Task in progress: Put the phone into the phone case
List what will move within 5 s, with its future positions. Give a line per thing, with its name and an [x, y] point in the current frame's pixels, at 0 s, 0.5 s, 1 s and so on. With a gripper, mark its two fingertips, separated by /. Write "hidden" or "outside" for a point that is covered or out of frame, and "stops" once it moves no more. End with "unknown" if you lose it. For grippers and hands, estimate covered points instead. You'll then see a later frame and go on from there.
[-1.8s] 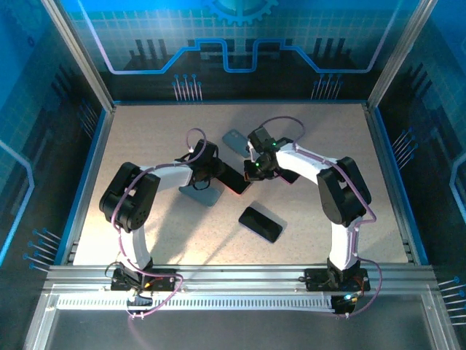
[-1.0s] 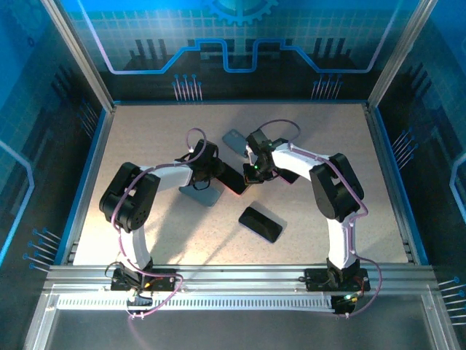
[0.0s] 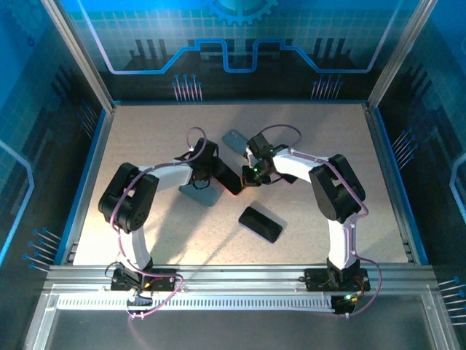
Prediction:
black phone in pink case: [229, 178] [229, 178] [229, 177] [224, 171] [217, 165] [213, 162] [211, 157] [211, 148] stops
robot's left gripper: [214, 170]/[220, 167] [211, 172]/[217, 169] [211, 175]/[218, 173] [209, 164]/[215, 162] [204, 149]/[210, 146] [194, 161]/[200, 158] [196, 158]/[202, 155] [201, 145]/[207, 141] [193, 145]/[199, 141] [188, 169]/[194, 165] [194, 189]/[202, 185]
robot's right gripper: [245, 185]/[245, 185] [245, 197]/[246, 197] [241, 196]/[242, 197] [234, 190]/[235, 190] [225, 181]/[226, 181] [223, 179]/[223, 179] [219, 176]/[220, 176] [212, 167]/[212, 167] [212, 165]/[212, 165] [235, 173]/[241, 172] [252, 210]/[267, 203]

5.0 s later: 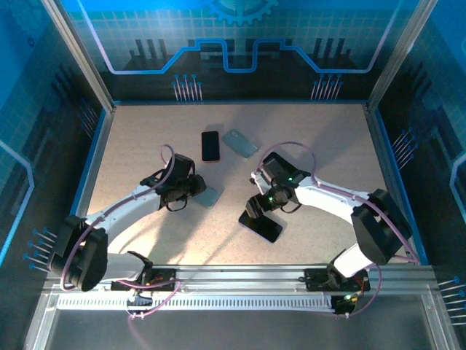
black phone with blue edges: [261, 225] [261, 225] [260, 225] [259, 226] [258, 226] [257, 227] [257, 227] [258, 226] [254, 222] [250, 219] [247, 215]
robot's left gripper: [194, 189]/[202, 185] [196, 192]/[203, 189] [195, 193]/[203, 189] [194, 194]/[202, 191] [193, 194]/[200, 190] [192, 194]/[201, 190] [191, 194]/[202, 189] [193, 196]/[204, 192] [210, 204]/[222, 200] [224, 201]/[234, 197] [229, 203]/[237, 199]
robot's right gripper: [252, 210]/[267, 203] [258, 226]/[275, 219] [253, 234]/[270, 227] [258, 231]/[276, 222] [255, 234]/[273, 227] [252, 233]/[273, 220] [249, 234]/[268, 219] [253, 232]/[267, 220] [250, 227]/[262, 216] [245, 226]/[256, 216] [244, 220]/[256, 211]

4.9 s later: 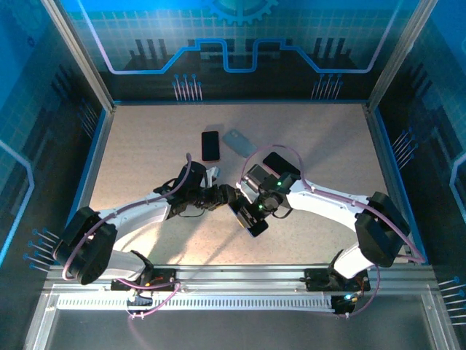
black phone with blue edges: [248, 216] [247, 213] [246, 211] [244, 205] [238, 187] [237, 174] [240, 172] [240, 171] [241, 176] [246, 180] [251, 187]
robot's left gripper: [229, 201]/[237, 197] [232, 202]/[238, 199] [238, 199]/[238, 199] [234, 196]/[235, 196] [221, 176]/[222, 176] [225, 169]/[226, 168] [228, 169]/[229, 168] [225, 174]/[229, 168] [222, 181]/[229, 174] [200, 183]/[205, 179] [202, 196]/[202, 196]
robot's right gripper: [244, 220]/[256, 212] [243, 216]/[255, 208] [242, 214]/[254, 207] [247, 207]/[264, 201] [255, 196]/[269, 199] [249, 184]/[259, 189] [248, 176]/[253, 179] [253, 171]/[255, 173] [255, 173]/[256, 174] [260, 177]/[261, 178] [264, 183]/[264, 183]

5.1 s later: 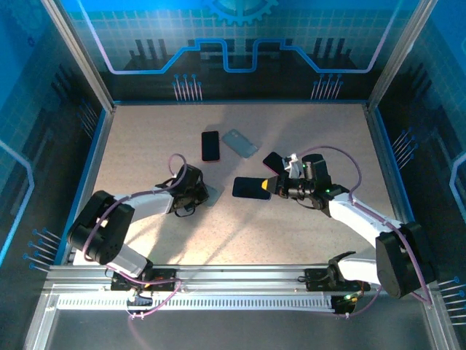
black phone with blue edges: [252, 188] [261, 189] [269, 190] [255, 200] [252, 201] [249, 202] [241, 209] [238, 208] [235, 205] stops
light blue phone case: [199, 191] [213, 198] [224, 202] [221, 201] [225, 204] [229, 207] [229, 207] stops
robot's left gripper: [205, 196]/[205, 196] [227, 206]/[227, 206] [231, 194]/[231, 194] [195, 183]/[195, 182] [202, 189]/[202, 189] [208, 197]/[208, 197] [207, 203]/[208, 203] [205, 205]/[205, 205] [205, 207]/[206, 207] [208, 209]/[208, 209] [206, 205]/[206, 205]
robot's right gripper: [264, 185]/[265, 185] [272, 186]/[273, 186] [281, 187]/[282, 188] [266, 196]/[267, 196] [263, 195]/[264, 195] [260, 196]/[261, 197] [252, 204]/[253, 205] [249, 203]/[250, 204] stops

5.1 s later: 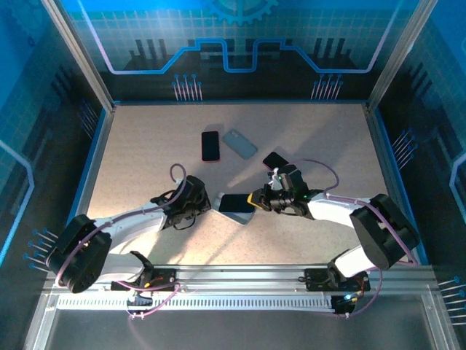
light blue phone case: [232, 209] [233, 209] [235, 205] [235, 201] stops
robot's left gripper: [206, 203]/[206, 203] [208, 203]/[209, 203] [212, 205]/[213, 205] [214, 208]/[214, 208] [210, 200]/[210, 200] [211, 200]/[212, 200] [212, 199]/[212, 199] [212, 199]/[212, 199] [212, 199]/[212, 199] [213, 198]/[213, 198] [216, 193]/[216, 193]

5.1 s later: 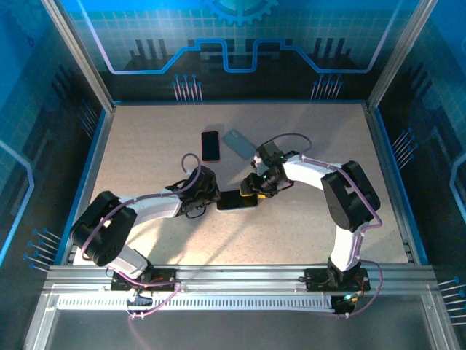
robot's right gripper: [244, 194]/[255, 196] [246, 193]/[259, 195] [251, 193]/[260, 194] [259, 204]/[259, 204] [257, 204]/[257, 204] [256, 205]/[256, 205] [254, 206]/[255, 206] [252, 205]/[253, 205] [256, 200]/[257, 200] [257, 203]/[257, 203] [256, 204]/[257, 204]

